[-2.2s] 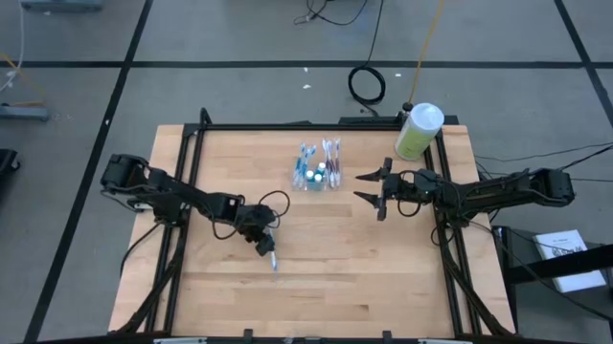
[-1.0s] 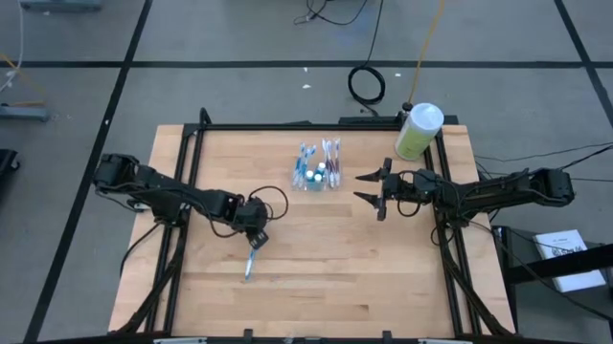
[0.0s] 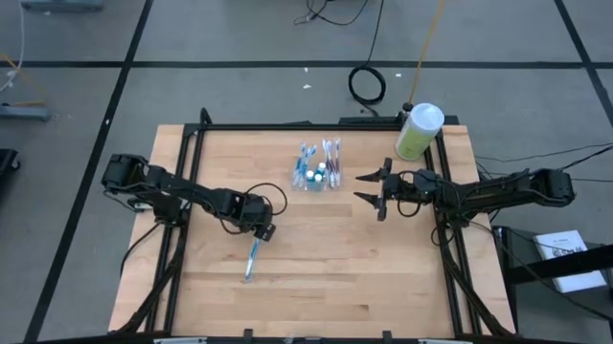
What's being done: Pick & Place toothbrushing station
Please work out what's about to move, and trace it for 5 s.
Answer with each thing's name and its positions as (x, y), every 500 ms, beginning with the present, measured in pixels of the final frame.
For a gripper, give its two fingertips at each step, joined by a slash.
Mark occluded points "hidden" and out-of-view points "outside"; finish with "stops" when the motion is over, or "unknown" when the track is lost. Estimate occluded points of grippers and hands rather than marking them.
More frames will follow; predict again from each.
blue and white toothbrush: (253, 259) (264, 229) (274, 199) (284, 171) (293, 156) (296, 157) (295, 161) stops
robot's left gripper: (253, 226)/(264, 232) (255, 227)/(260, 230) (277, 207)/(278, 209) (287, 150)/(289, 154) (303, 136)/(304, 139) (300, 142)/(302, 145) (295, 146)/(297, 149) (299, 149)/(301, 152) (300, 152)/(302, 155) stops

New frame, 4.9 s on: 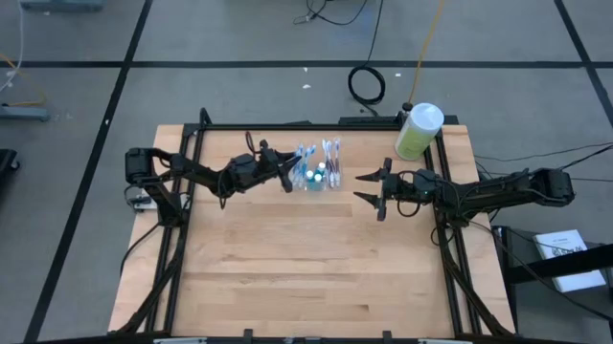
robot's left gripper: (300, 154)/(302, 156) (302, 155)/(304, 157) (301, 155)/(304, 160) (299, 151)/(306, 163) (277, 151)/(284, 165) (229, 162)/(234, 177) (223, 169)/(228, 184) (234, 176)/(238, 190) (240, 184)/(240, 200) stops
robot's right gripper: (354, 191)/(356, 178) (354, 191)/(356, 178) (354, 192)/(356, 179) (354, 192)/(356, 179) (354, 192)/(356, 179) (368, 186)/(369, 173) (395, 184)/(396, 170) (399, 186)/(399, 173) (394, 188)/(394, 175) (386, 196)/(387, 183) (384, 204)/(383, 191)

